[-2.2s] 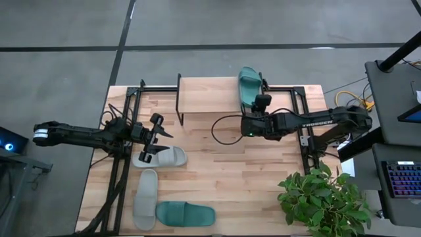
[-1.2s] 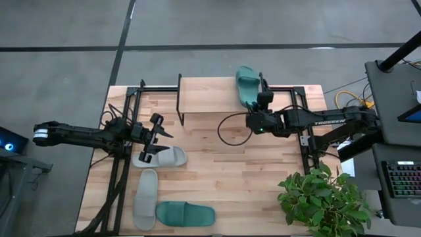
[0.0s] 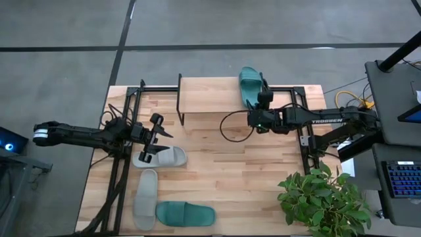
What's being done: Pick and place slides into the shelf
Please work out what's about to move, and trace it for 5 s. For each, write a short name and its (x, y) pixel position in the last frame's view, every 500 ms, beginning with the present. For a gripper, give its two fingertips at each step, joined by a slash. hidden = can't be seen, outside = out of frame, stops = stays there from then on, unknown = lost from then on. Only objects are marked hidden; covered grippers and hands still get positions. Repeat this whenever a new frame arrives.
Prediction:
robot's right gripper: (255, 106)/(255, 105) (258, 113)/(258, 106) (253, 116)/(255, 108) (251, 97)/(252, 91) (253, 88)/(254, 83) (252, 87)/(253, 82) (252, 81)/(252, 81) (253, 79)/(253, 79) (253, 79)/(253, 79) (253, 81)/(254, 80) (254, 83)/(255, 78)

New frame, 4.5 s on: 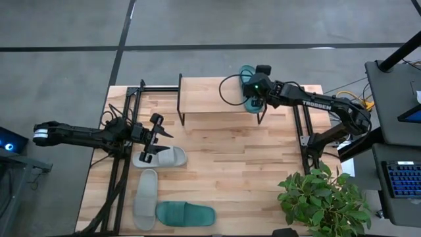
robot's left gripper: (172, 137)/(169, 146) (172, 137)/(169, 146) (172, 137)/(169, 146) (172, 137)/(169, 146) (174, 139)/(170, 148) (175, 134)/(172, 143) (182, 138)/(179, 147) (182, 144)/(180, 148) (179, 167)/(178, 169) (183, 180)/(186, 186) (173, 193)/(179, 197)
robot's right gripper: (253, 81)/(254, 80) (254, 83)/(255, 78) (244, 95)/(245, 90) (236, 125)/(234, 120) (222, 134)/(221, 128) (221, 148)/(220, 143) (219, 148)/(218, 144) (220, 149)/(219, 145) (221, 147)/(220, 143) (222, 142)/(221, 138) (223, 146)/(222, 142)

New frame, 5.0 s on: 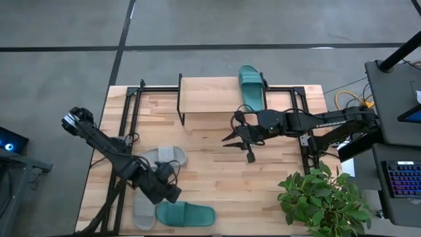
teal slide sandal: (185, 214) (185, 214) (185, 214) (186, 214) (188, 214) (188, 212) (187, 199) (185, 178) (183, 158) (182, 148) (182, 141)
robot's left gripper: (173, 193)/(179, 197) (165, 208)/(172, 210) (167, 214)/(174, 217) (173, 214)/(178, 215) (175, 213)/(179, 215) (178, 211)/(178, 212) (178, 196)/(178, 196) (173, 167)/(173, 167) (167, 157)/(167, 157) (161, 145)/(161, 145) (161, 140)/(161, 140)
robot's right gripper: (223, 146)/(222, 142) (223, 144)/(222, 140) (223, 144)/(222, 140) (223, 144)/(222, 140) (223, 143)/(222, 140) (223, 143)/(222, 140) (223, 143)/(222, 139) (222, 148)/(220, 144) (224, 157)/(221, 147) (225, 137)/(223, 131) (223, 140)/(221, 135)

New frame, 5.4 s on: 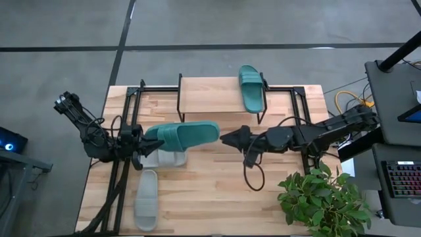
teal slide sandal: (182, 136) (184, 141) (184, 141) (185, 142) (193, 120) (199, 107) (204, 103) (203, 112) (199, 125) (200, 124) (203, 121)
robot's left gripper: (162, 138)/(162, 138) (164, 143)/(164, 143) (165, 144)/(165, 144) (165, 144)/(165, 144) (163, 136)/(164, 144) (159, 124)/(164, 134) (171, 131)/(176, 139) (174, 115)/(179, 122) (166, 110)/(170, 116) (162, 107)/(166, 113) (167, 112)/(171, 118)
robot's right gripper: (222, 141)/(220, 138) (217, 140)/(215, 140) (214, 141)/(212, 140) (214, 138)/(214, 138) (217, 128)/(217, 127) (225, 116)/(226, 114) (225, 117)/(226, 115) (225, 122)/(226, 120) (222, 137)/(223, 135) (226, 133)/(227, 131) (229, 134)/(229, 131)

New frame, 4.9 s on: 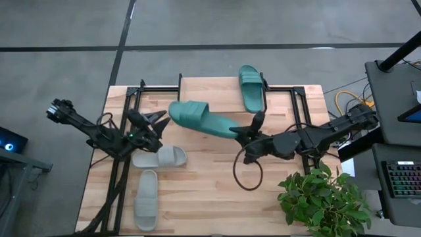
teal slide sandal: (203, 120) (201, 127) (202, 126) (199, 117) (193, 108) (202, 113) (211, 118) (216, 121) (216, 120) (216, 120) (218, 114)
robot's left gripper: (165, 110)/(169, 116) (170, 114)/(174, 121) (178, 120)/(179, 121) (175, 112)/(176, 113) (169, 108)/(169, 109) (188, 119)/(188, 120) (196, 113)/(196, 114) (195, 111)/(195, 112) (195, 112)/(195, 113) (195, 113)/(195, 114) (195, 106)/(195, 111)
robot's right gripper: (229, 132)/(229, 130) (227, 138)/(227, 136) (227, 137)/(228, 135) (232, 133)/(234, 125) (239, 127)/(242, 120) (253, 127)/(256, 118) (251, 135)/(253, 127) (246, 137)/(247, 130) (242, 138)/(242, 128) (239, 130)/(240, 122) (238, 128)/(239, 125)

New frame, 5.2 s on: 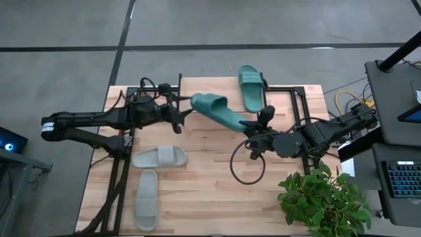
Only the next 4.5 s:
teal slide sandal: (219, 112) (228, 99) (230, 94) (229, 92) (231, 90) (234, 89) (229, 91) (230, 87) stops
robot's left gripper: (190, 95)/(193, 106) (178, 89)/(185, 102) (183, 104)/(186, 117) (175, 109)/(178, 121) (159, 107)/(161, 120) stops
robot's right gripper: (239, 125)/(240, 123) (245, 115)/(246, 113) (242, 112)/(244, 111) (235, 112)/(236, 110) (234, 109)/(235, 108) (237, 106)/(238, 104) (232, 108)/(233, 107) (233, 102)/(234, 101) stops

